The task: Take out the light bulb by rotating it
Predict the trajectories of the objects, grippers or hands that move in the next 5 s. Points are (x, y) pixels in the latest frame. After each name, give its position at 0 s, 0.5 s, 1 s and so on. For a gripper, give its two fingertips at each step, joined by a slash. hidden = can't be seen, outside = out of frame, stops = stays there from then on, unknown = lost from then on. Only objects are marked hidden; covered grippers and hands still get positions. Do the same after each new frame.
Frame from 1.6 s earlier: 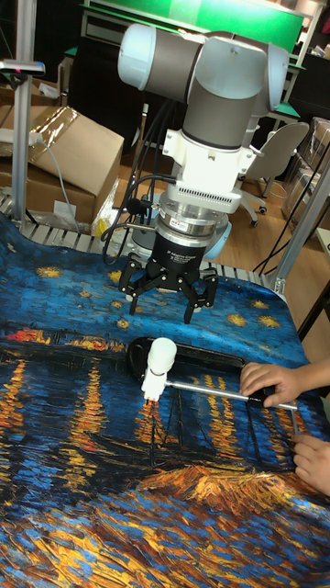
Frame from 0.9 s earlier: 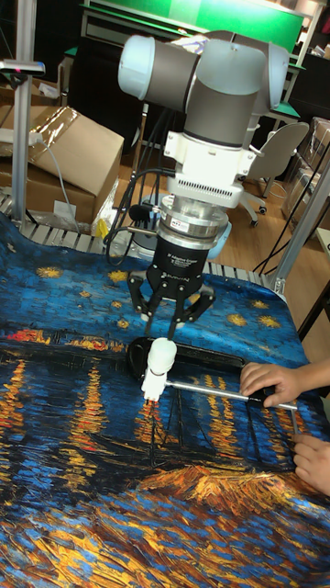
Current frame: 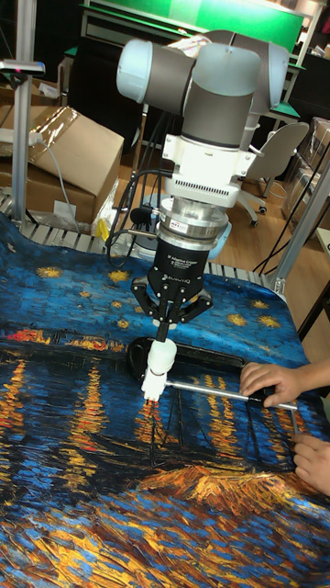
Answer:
black two-finger gripper: (158, 341)/(163, 342) (160, 341)/(165, 342) (161, 341)/(166, 342) (163, 339)/(168, 340) (168, 327)/(172, 328) (172, 315)/(177, 316) (171, 309)/(180, 309) (164, 304)/(183, 304) (157, 299)/(187, 299) (150, 320)/(185, 316) (144, 341)/(183, 333)

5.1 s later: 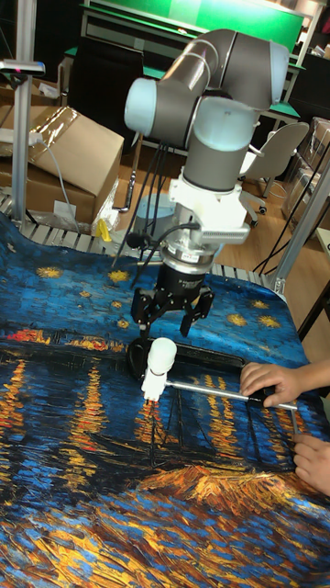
black two-finger gripper: (143, 345)/(183, 336) (142, 351)/(182, 341) (141, 356)/(181, 346) (146, 356)/(181, 342) (150, 354)/(181, 338) (147, 354)/(182, 341) (146, 354)/(180, 347) (145, 356)/(178, 354) (146, 357)/(177, 358) (147, 359)/(176, 360) (147, 358)/(176, 360)

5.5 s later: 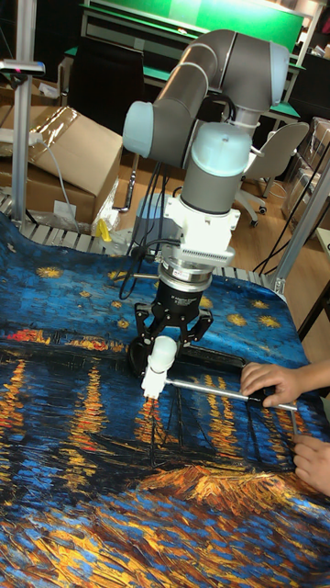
white light bulb: (163, 354) (163, 354) (164, 355) (164, 355) (165, 356) (165, 357) (165, 357) (164, 357) (163, 359) (162, 360) (161, 362)
white bulb socket: (154, 381) (154, 381) (154, 381) (154, 382) (154, 383) (154, 383) (154, 383) (154, 383) (153, 385) (153, 387) (153, 388)
black two-finger gripper: (146, 358)/(176, 361) (147, 358)/(177, 360) (149, 358)/(177, 360) (150, 359)/(177, 358) (152, 359)/(177, 356) (154, 360)/(176, 354) (157, 361)/(173, 352) (159, 362)/(171, 350) (157, 365)/(169, 350) (154, 367)/(167, 350) (151, 367)/(166, 348)

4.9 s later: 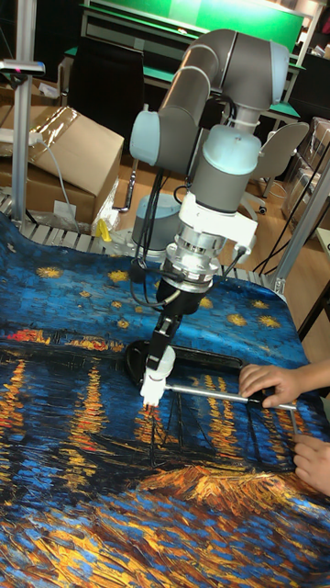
black two-finger gripper: (152, 369)/(165, 349) (149, 362)/(169, 343) (146, 355)/(173, 337) (144, 351)/(176, 335) (145, 354)/(178, 342) (146, 355)/(179, 347) (146, 358)/(177, 352) (147, 360)/(176, 357) (147, 361)/(175, 359) (148, 362)/(175, 359) (149, 364)/(175, 360)

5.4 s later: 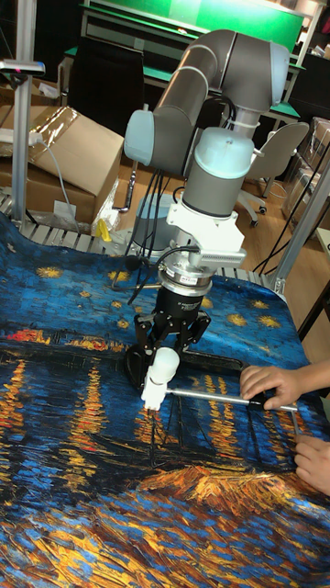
black two-finger gripper: (150, 366)/(175, 360) (151, 367)/(175, 359) (152, 367)/(174, 358) (151, 368)/(174, 358) (147, 369)/(173, 357) (150, 368)/(174, 358) (152, 368)/(175, 359) (154, 369)/(175, 359) (154, 370)/(173, 357) (153, 371)/(170, 356) (154, 375)/(169, 358)

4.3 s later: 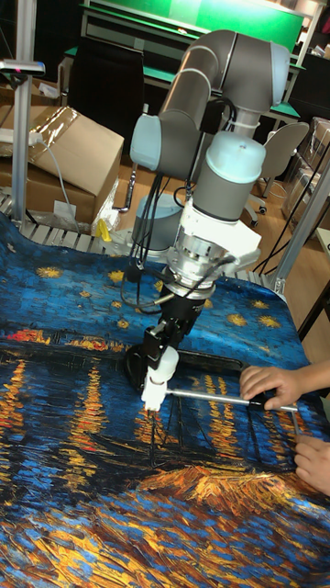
white light bulb: (164, 364) (163, 368) (162, 371) (162, 372) (162, 370) (163, 369) (163, 368) (163, 368) (163, 364) (163, 361) (163, 360)
white bulb socket: (154, 393) (154, 398) (154, 402) (154, 404) (154, 401) (155, 398) (155, 396) (155, 396) (155, 392) (155, 389) (155, 388)
black two-finger gripper: (153, 369)/(171, 355) (154, 373)/(169, 357) (154, 377)/(168, 359) (153, 377)/(168, 358) (149, 369)/(171, 353) (145, 362)/(173, 347) (145, 359)/(177, 348) (148, 360)/(182, 354) (148, 358)/(181, 353) (147, 357)/(180, 354) (146, 359)/(180, 357)

